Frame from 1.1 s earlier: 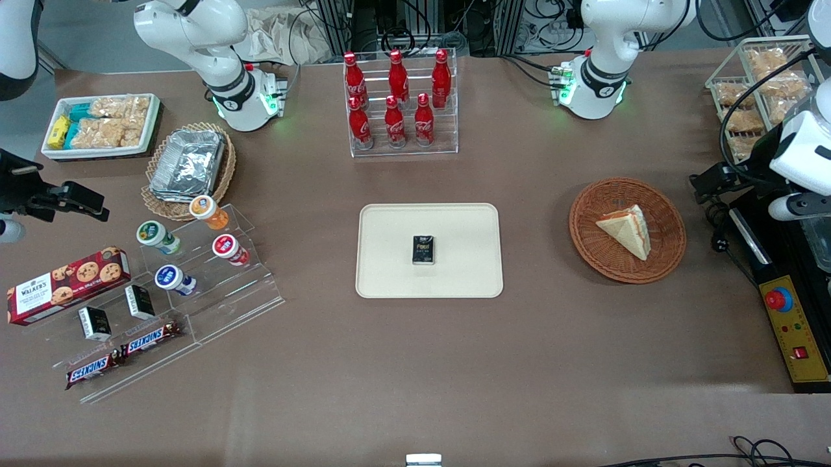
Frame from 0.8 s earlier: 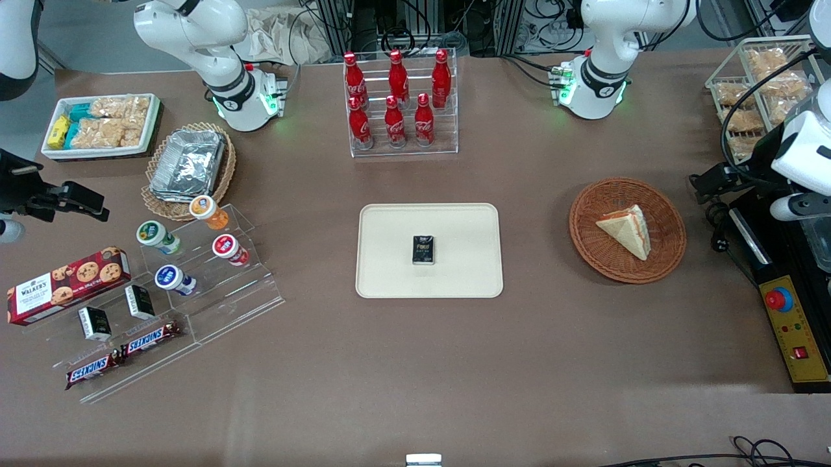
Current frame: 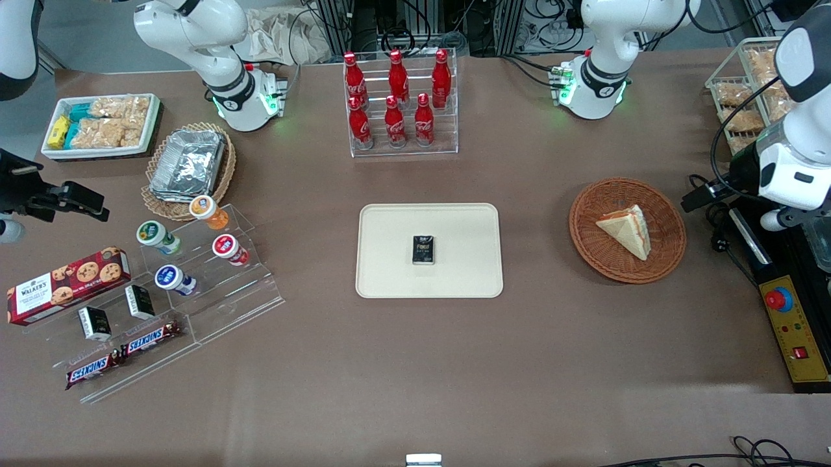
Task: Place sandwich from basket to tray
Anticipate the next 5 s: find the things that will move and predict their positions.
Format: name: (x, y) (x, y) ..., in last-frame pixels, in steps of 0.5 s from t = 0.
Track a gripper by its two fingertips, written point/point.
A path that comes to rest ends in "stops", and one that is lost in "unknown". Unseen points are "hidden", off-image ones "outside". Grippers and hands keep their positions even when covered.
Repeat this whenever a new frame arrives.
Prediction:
triangular sandwich: (627, 230) (627, 230) (627, 230) (627, 230) (627, 230) (627, 230) (640, 230) (671, 221) (686, 212) (636, 212) (570, 223)
gripper: (686, 209)/(726, 191) (663, 222)/(691, 197) (645, 225)/(669, 201) (628, 227)/(651, 205) (625, 227)/(649, 205) (620, 233)/(636, 219) (629, 234)/(638, 225) (669, 218)/(677, 212) (683, 207)/(695, 203) (623, 198)/(636, 197) (560, 196)/(572, 196)

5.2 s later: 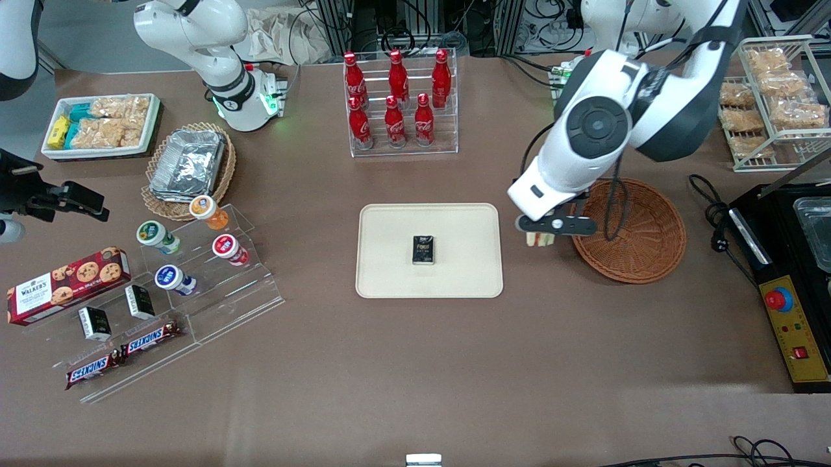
triangular sandwich: (541, 228) (500, 243) (483, 253) stops
gripper: (534, 201)/(546, 201) (495, 222)/(506, 223) (480, 239)/(490, 240) (478, 245)/(487, 246) (474, 250)/(483, 251) (466, 249)/(493, 252) (466, 253)/(501, 253) (497, 254)/(538, 244) (575, 243)/(620, 224) (685, 188)/(740, 180) (705, 158)/(763, 155)

